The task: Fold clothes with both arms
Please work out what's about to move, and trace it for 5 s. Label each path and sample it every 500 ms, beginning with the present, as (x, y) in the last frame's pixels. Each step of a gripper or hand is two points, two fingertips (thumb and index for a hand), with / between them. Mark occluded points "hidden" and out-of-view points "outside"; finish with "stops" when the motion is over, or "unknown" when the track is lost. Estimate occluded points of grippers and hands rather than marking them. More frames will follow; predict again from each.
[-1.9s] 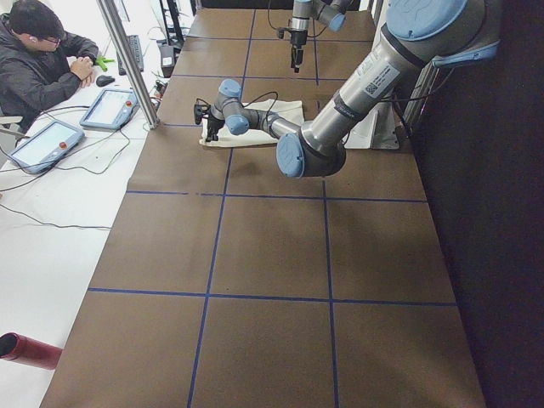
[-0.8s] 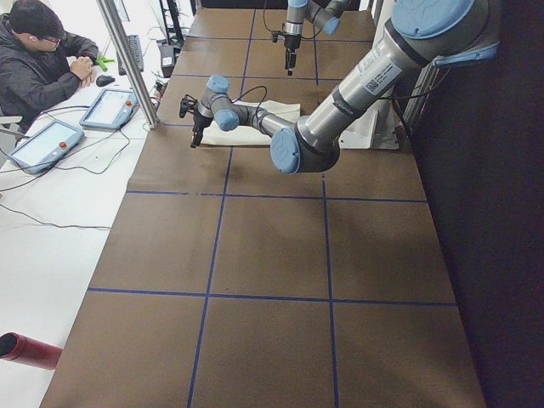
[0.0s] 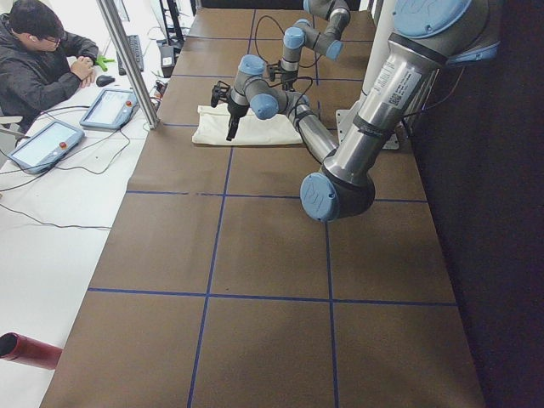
robot's left gripper: (228, 141)/(231, 125) (235, 140)/(238, 124) (239, 140)/(241, 124) (239, 140)/(241, 124) (240, 139)/(242, 123) (242, 138)/(244, 122) stops
robot's right gripper: (289, 105)/(284, 94) (291, 113)/(287, 100) (295, 113)/(290, 100) (295, 113)/(291, 100) (295, 113)/(291, 100) (293, 110)/(289, 96) (288, 102)/(284, 88) (283, 91)/(279, 78) (272, 100)/(268, 87) (274, 109)/(269, 96) (278, 110)/(274, 97)

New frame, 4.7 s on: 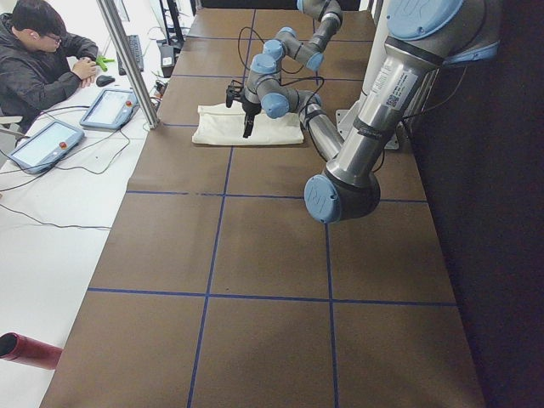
robot's left gripper: (245, 137)/(247, 121) (245, 136)/(247, 119) (245, 135)/(247, 118) (246, 134)/(248, 117) (254, 133)/(254, 116) (291, 134)/(286, 119) (302, 139)/(296, 126) (301, 143)/(296, 132) (300, 144)/(295, 134) (299, 143)/(296, 136) (299, 138)/(298, 138)
robot's right gripper: (277, 110)/(272, 97) (278, 109)/(274, 96) (273, 104)/(269, 91) (266, 91)/(263, 78) (260, 85)/(258, 73) (265, 80)/(262, 71) stops

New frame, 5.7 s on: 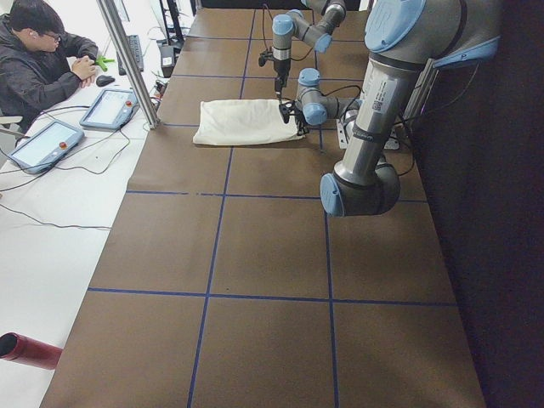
cream folded garment: (250, 122) (250, 122) (250, 122) (250, 122) (250, 122) (253, 122) (256, 122) (260, 123) (264, 125) (267, 126) (262, 127)
robot's left gripper: (299, 135)/(299, 135) (300, 135)/(299, 134) (299, 135)/(299, 134) (299, 135)/(299, 134) (299, 135)/(299, 134) (299, 134)/(299, 134) (300, 131)/(300, 131) (319, 125)/(319, 125) (330, 122)/(329, 121) (299, 122)/(299, 121) (264, 127)/(263, 127)
robot's right gripper: (280, 98)/(285, 88) (289, 107)/(297, 98) (291, 111)/(300, 101) (292, 111)/(300, 102) (294, 111)/(299, 106) (296, 109)/(296, 109) (295, 105)/(296, 105) (311, 101)/(311, 101) (316, 99)/(316, 99) (290, 93)/(291, 93) (258, 101)/(259, 100)

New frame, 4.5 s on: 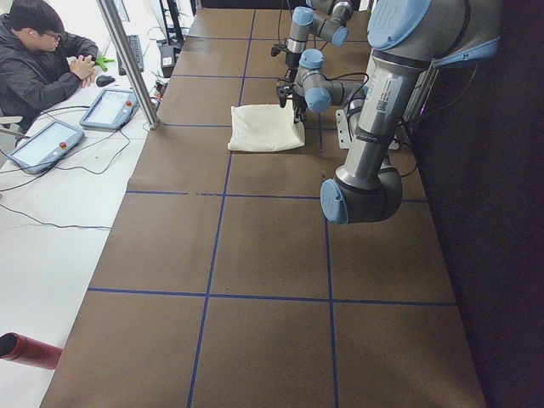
cream folded garment: (268, 127) (261, 127) (254, 127) (249, 127) stops
robot's left gripper: (295, 122)/(295, 122) (261, 128)/(261, 127) (242, 136)/(242, 136) (222, 143)/(220, 131) (219, 141)/(216, 124) (222, 143)/(219, 125) (223, 146)/(220, 128) (224, 145)/(221, 127) (230, 149)/(228, 131) (255, 141)/(252, 122) (273, 130)/(269, 112)
robot's right gripper: (287, 93)/(288, 93) (255, 102)/(255, 102) (238, 109)/(239, 109) (228, 102)/(232, 97) (236, 107)/(242, 99) (243, 116)/(245, 106) (231, 116)/(233, 103) (220, 106)/(221, 93) (211, 93)/(211, 80) (208, 73)/(207, 62) (208, 61)/(208, 51)

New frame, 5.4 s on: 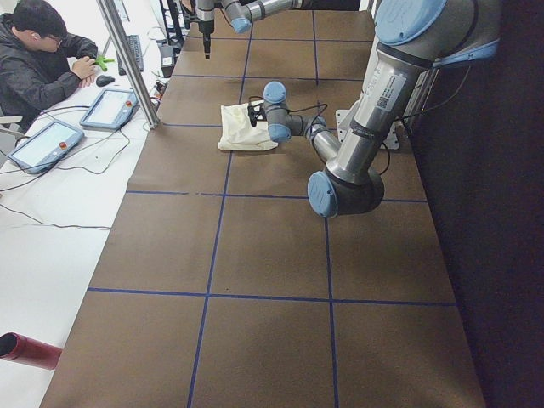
hand on the left: (88, 58)/(95, 66) (88, 57)/(95, 66) (88, 57)/(95, 66) (89, 57)/(96, 66) (89, 58)/(97, 66) (90, 58)/(98, 66) (97, 61)/(105, 69) (101, 61)/(111, 68) (99, 53)/(108, 58) stops
hand on the right: (93, 73)/(86, 86) (93, 73)/(86, 86) (93, 73)/(86, 86) (93, 73)/(86, 86) (93, 74)/(86, 86) (93, 74)/(87, 86) (83, 72)/(76, 81) (72, 70)/(66, 76) (66, 70)/(59, 74) (62, 71)/(54, 74) (60, 72)/(52, 74)
robot's left gripper: (274, 136)/(270, 118) (272, 145)/(268, 127) (271, 143)/(267, 125) (256, 141)/(254, 121) (235, 164)/(238, 144) (212, 212)/(224, 193) (228, 246)/(242, 224) (219, 280)/(231, 254) (220, 301)/(231, 272) stops
robot's right gripper: (209, 60)/(208, 50) (209, 59)/(208, 50) (210, 58)/(209, 49) (217, 46)/(217, 37) (231, 26)/(230, 17) (246, 6)/outside (256, 2)/outside (262, 2)/outside outside outside outside

